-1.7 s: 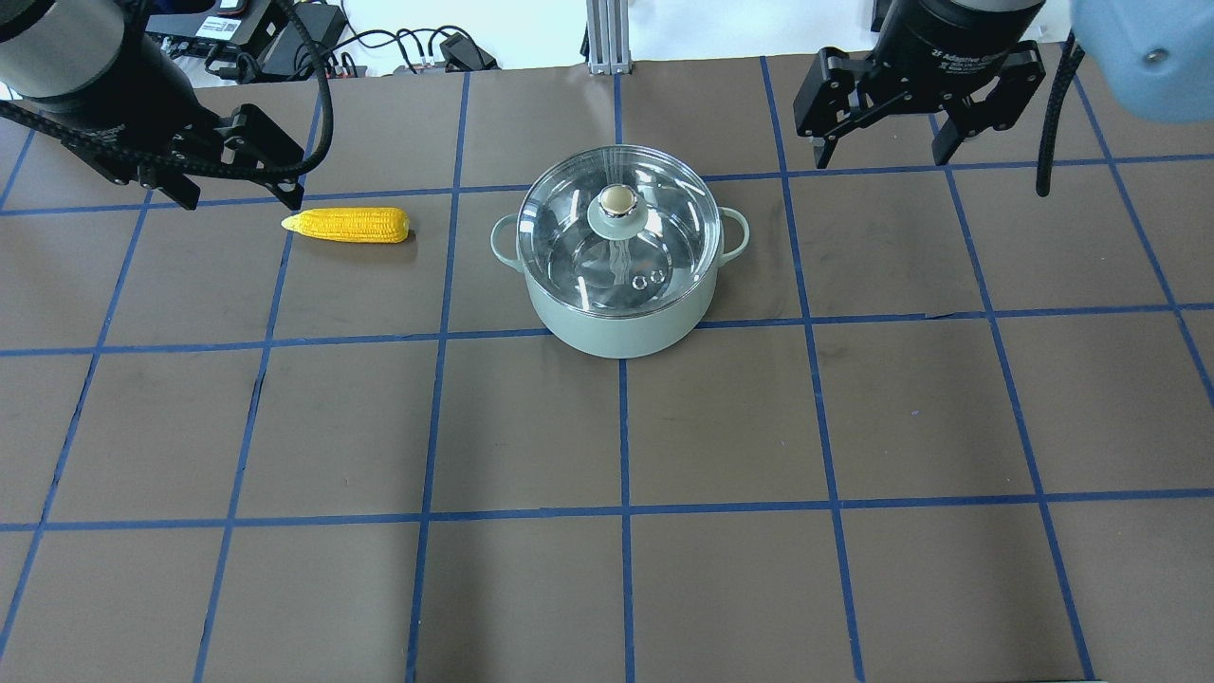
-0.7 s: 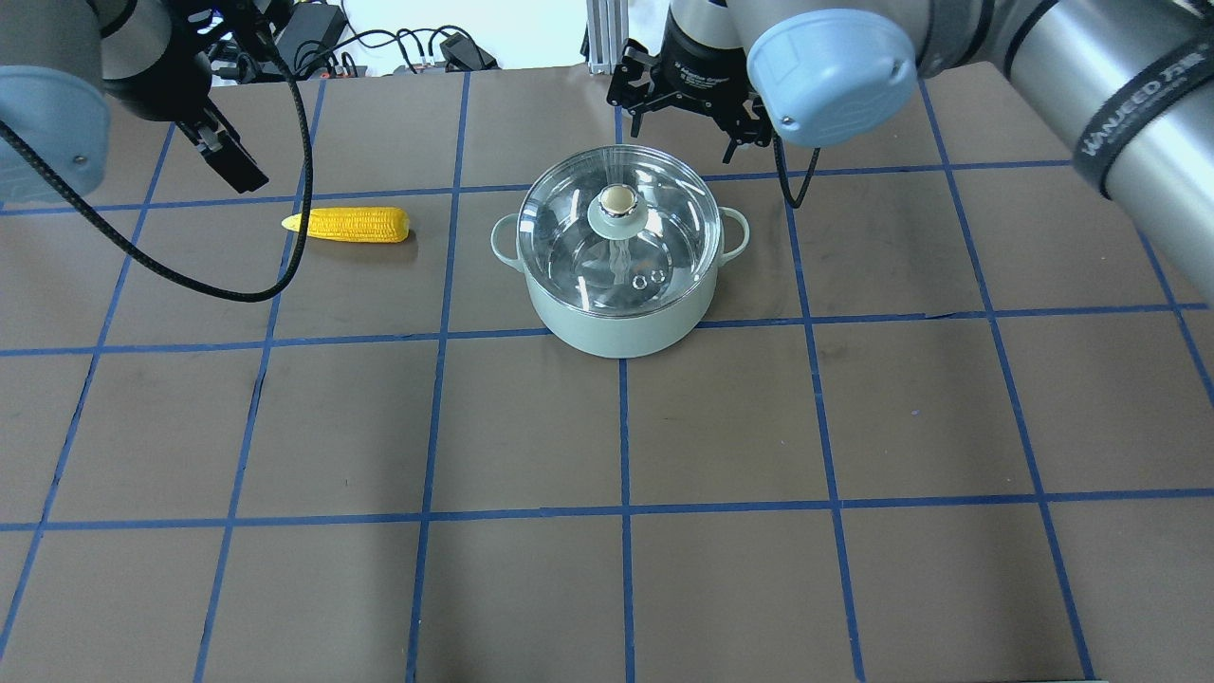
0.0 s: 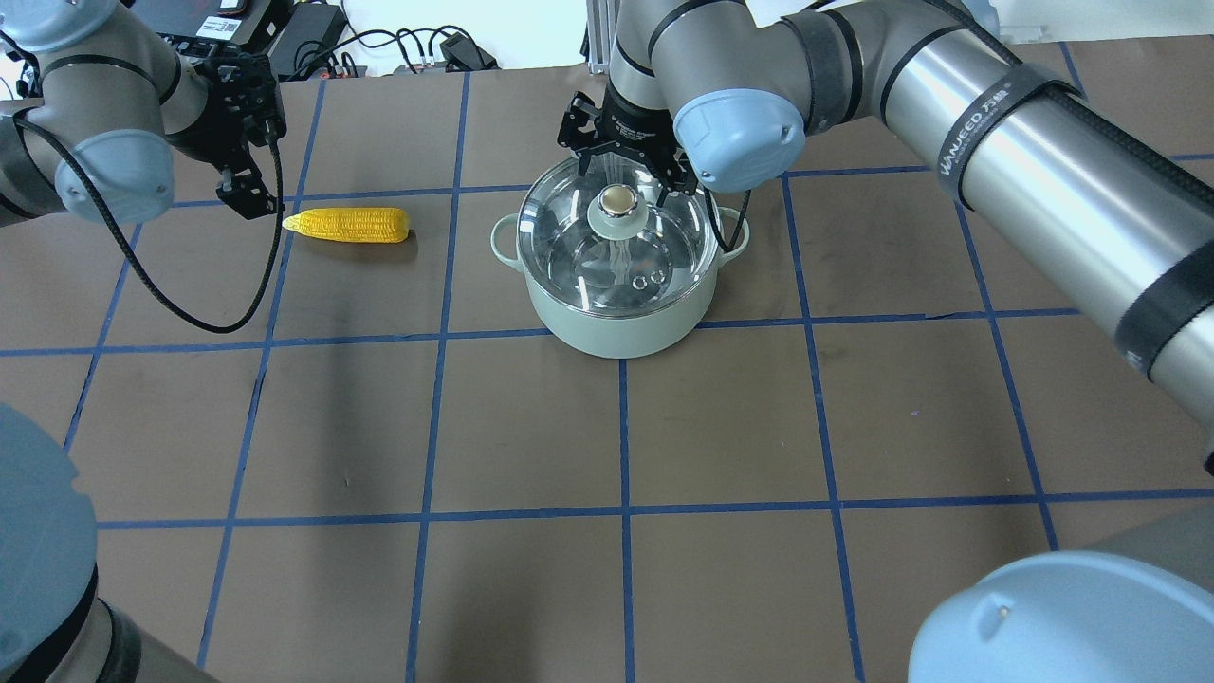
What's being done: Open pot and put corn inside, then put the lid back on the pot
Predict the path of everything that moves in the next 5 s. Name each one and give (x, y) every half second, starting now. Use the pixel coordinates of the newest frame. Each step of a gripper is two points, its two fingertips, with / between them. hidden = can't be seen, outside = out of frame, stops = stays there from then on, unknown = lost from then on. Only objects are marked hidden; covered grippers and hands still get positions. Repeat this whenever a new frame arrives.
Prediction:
yellow corn cob: (349, 226) (349, 226) (349, 225) (349, 224) (351, 218) (348, 213) (332, 186) (412, 162) (534, 166) (609, 187) (619, 210)
glass pot lid: (618, 230) (618, 230) (618, 228) (618, 221) (651, 196) (790, 172) (905, 177) (920, 182) stops
robot's left gripper: (262, 145)/(275, 206) (288, 157)/(299, 215) (310, 174)/(320, 229) (315, 186)/(329, 238) (329, 188)/(342, 237) (335, 202)/(341, 227) (314, 177)/(319, 204) (388, 153)/(393, 176) (513, 160)/(521, 183) (592, 179)/(600, 201) (595, 205)/(603, 225)
robot's right gripper: (590, 171)/(661, 199) (586, 190)/(656, 216) (597, 204)/(645, 221) (602, 202)/(641, 215) (623, 173)/(665, 184) (764, 139)/(812, 145) (891, 146)/(943, 145) stops

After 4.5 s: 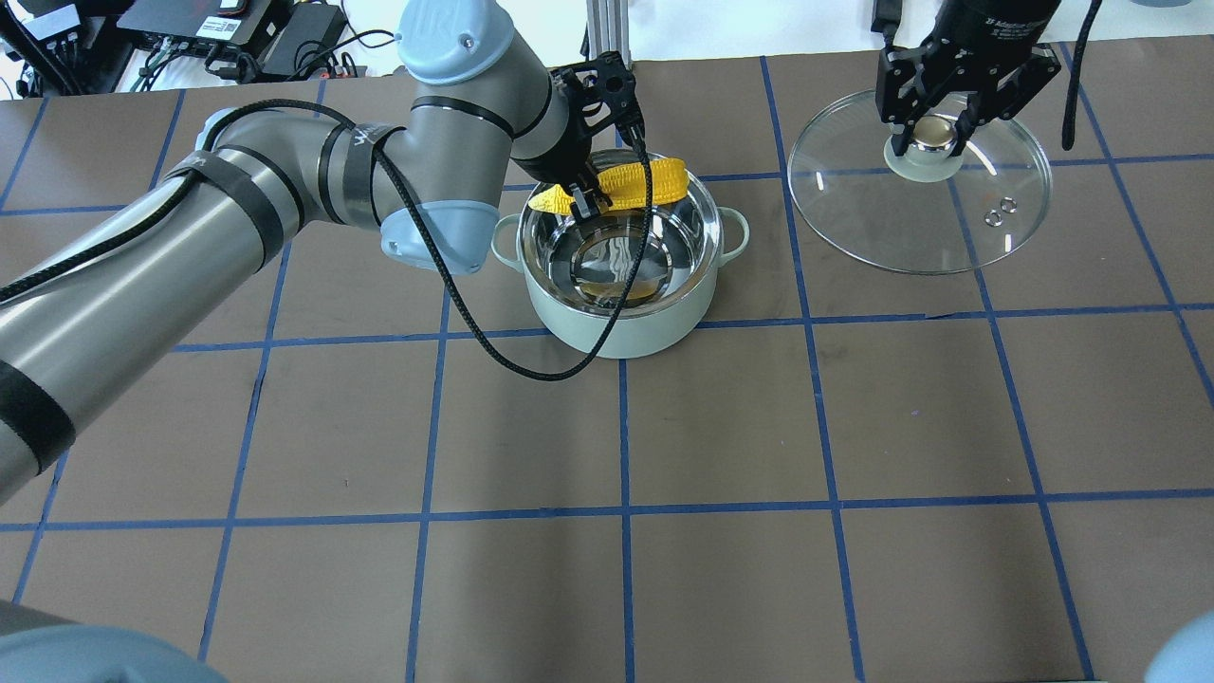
yellow corn cob: (613, 188) (620, 212) (627, 236) (634, 258) stops
glass pot lid: (920, 182) (915, 182) (911, 181) (898, 180) (759, 180) (645, 186) (606, 199) (615, 211) (617, 217) stops
robot's left gripper: (593, 181)/(601, 203) (595, 205)/(602, 226) (573, 173)/(600, 231) (538, 144)/(573, 211) (394, 126)/(452, 177) (276, 160)/(357, 172) (193, 202)/(285, 199) (199, 209)/(290, 192) (230, 203)/(317, 181) (240, 208)/(327, 187) (263, 212)/(352, 197)
robot's right gripper: (901, 150)/(951, 150) (899, 150)/(950, 150) (898, 150)/(949, 150) (884, 147)/(935, 149) (767, 138)/(814, 145) (618, 153)/(661, 167) (589, 171)/(630, 187) (598, 182)/(637, 196) (607, 187)/(646, 201) (599, 192)/(638, 207) (599, 200)/(638, 215)

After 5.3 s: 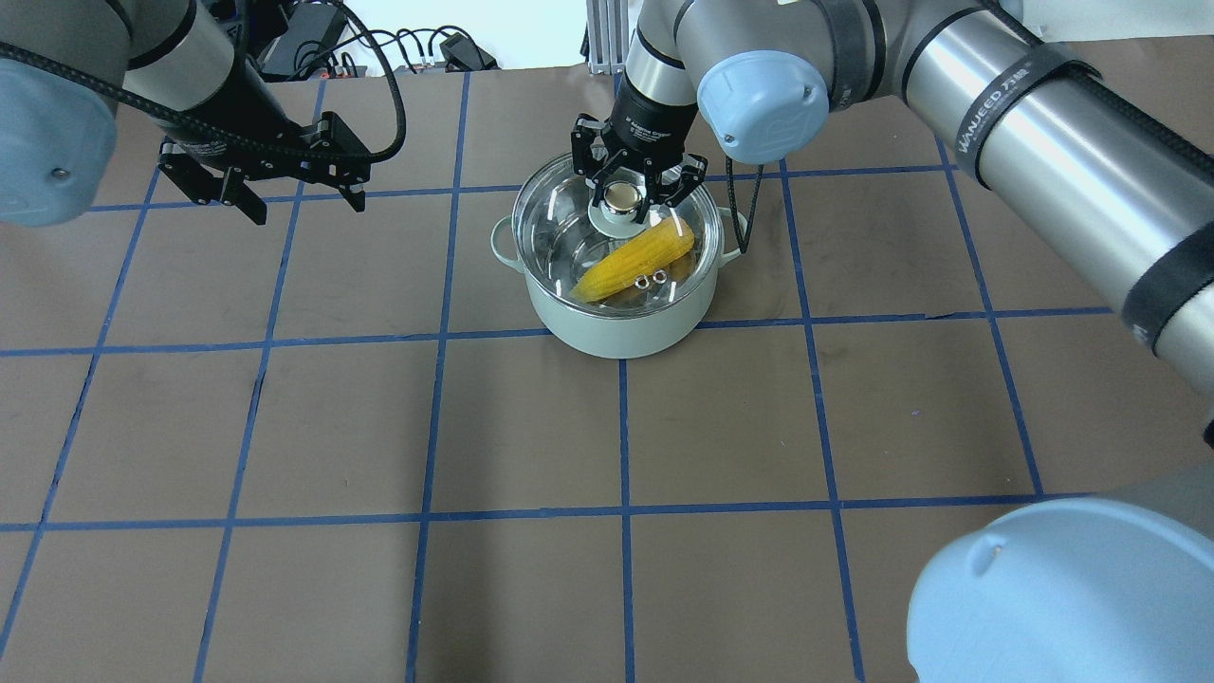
robot's right gripper: (601, 203)/(640, 217) (603, 203)/(642, 218) (600, 206)/(644, 223) (590, 173)/(660, 201) (691, 128)/(775, 145) (861, 122)/(965, 125) (840, 135)/(951, 134) (826, 142)/(936, 138) (824, 144)/(934, 141) stops

